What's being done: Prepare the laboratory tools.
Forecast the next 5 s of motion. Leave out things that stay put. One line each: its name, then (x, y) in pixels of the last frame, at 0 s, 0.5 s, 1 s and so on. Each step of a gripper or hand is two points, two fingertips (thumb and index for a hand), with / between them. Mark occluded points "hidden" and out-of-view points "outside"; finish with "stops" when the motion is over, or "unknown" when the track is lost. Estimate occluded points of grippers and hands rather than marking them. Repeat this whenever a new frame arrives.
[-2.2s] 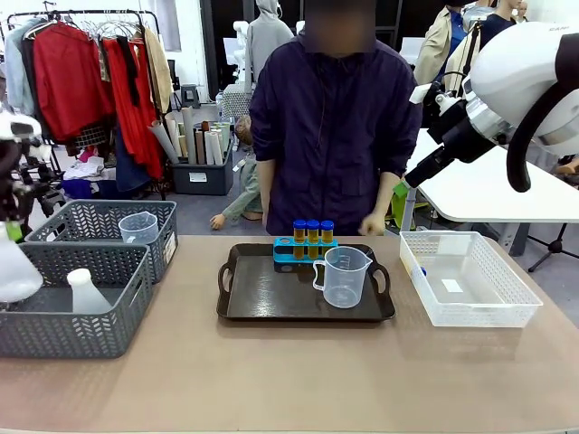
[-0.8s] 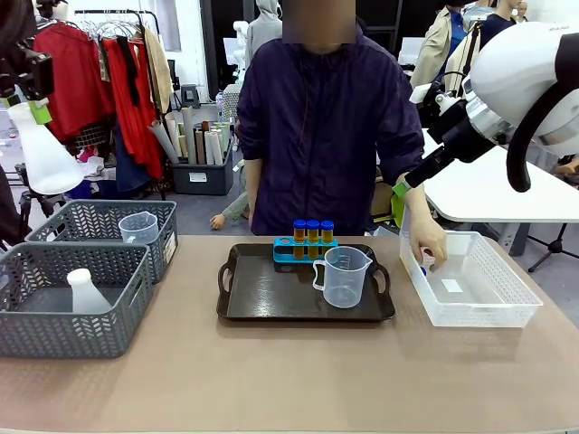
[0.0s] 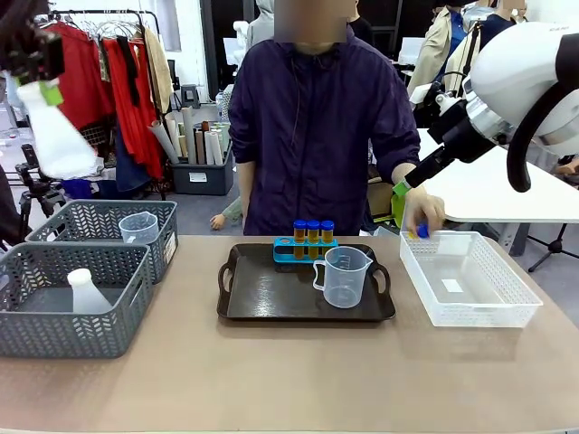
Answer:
translucent white conical flask: (60, 135) (113, 84) (216, 114) (265, 159) (277, 189) (281, 211) (285, 232) (280, 245) (269, 232) stops
blue-capped test tube with yellow liquid: (418, 232) (343, 154) (313, 63) (308, 16) hidden hidden hidden hidden (286, 225) (286, 240) (286, 240)
hand on the right: (413, 231)/(429, 231) (341, 137)/(348, 143) (315, 36)/(322, 45) outside outside outside (303, 77)/(308, 89) (290, 173)/(292, 183) (284, 206)/(285, 216) (303, 207)/(310, 214) (351, 200)/(360, 208)
robot's left gripper: (55, 105)/(35, 101) (120, 52)/(104, 44) (231, 89)/(219, 80) (276, 144)/(267, 133) (280, 156)/(270, 145) (286, 175)/(277, 164) (291, 211)/(284, 200) (289, 227)/(281, 217) (270, 208)/(261, 199) stops

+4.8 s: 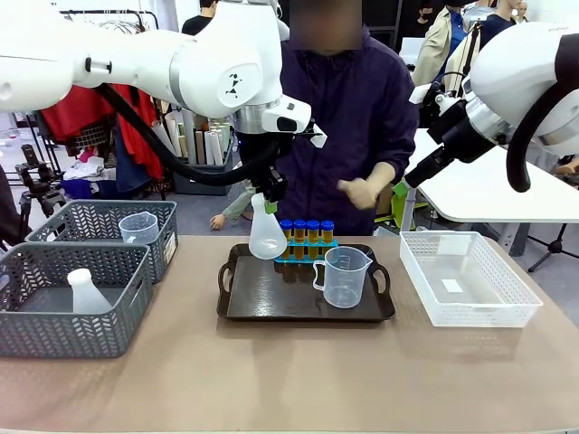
translucent white conical flask: (266, 230) (266, 230) (267, 238) (273, 254) (278, 268) (280, 274) stops
hand on the right: (338, 184)/(348, 193) (370, 225)/(377, 230) (373, 230)/(376, 236) outside outside outside outside outside outside outside outside
robot's left gripper: (271, 209)/(262, 200) (271, 209)/(262, 200) (271, 213)/(263, 204) (281, 234)/(274, 224) (288, 248)/(282, 238) (289, 257)/(282, 247) (287, 258)/(281, 249) (288, 259)/(280, 245) (290, 256)/(275, 235) stops

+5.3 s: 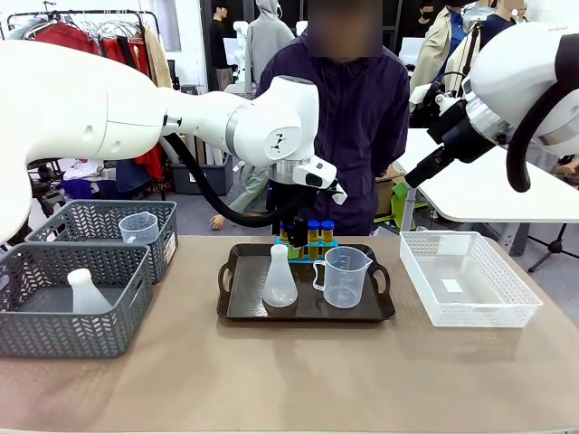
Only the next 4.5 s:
robot's left gripper: (292, 254)/(277, 232) (292, 254)/(277, 232) (293, 248)/(278, 229) (268, 213)/(257, 203) (235, 178)/(232, 171) (201, 171)/(204, 159) (206, 173)/(209, 157) (204, 173)/(207, 158) (203, 179)/(204, 162) (204, 180)/(205, 163)

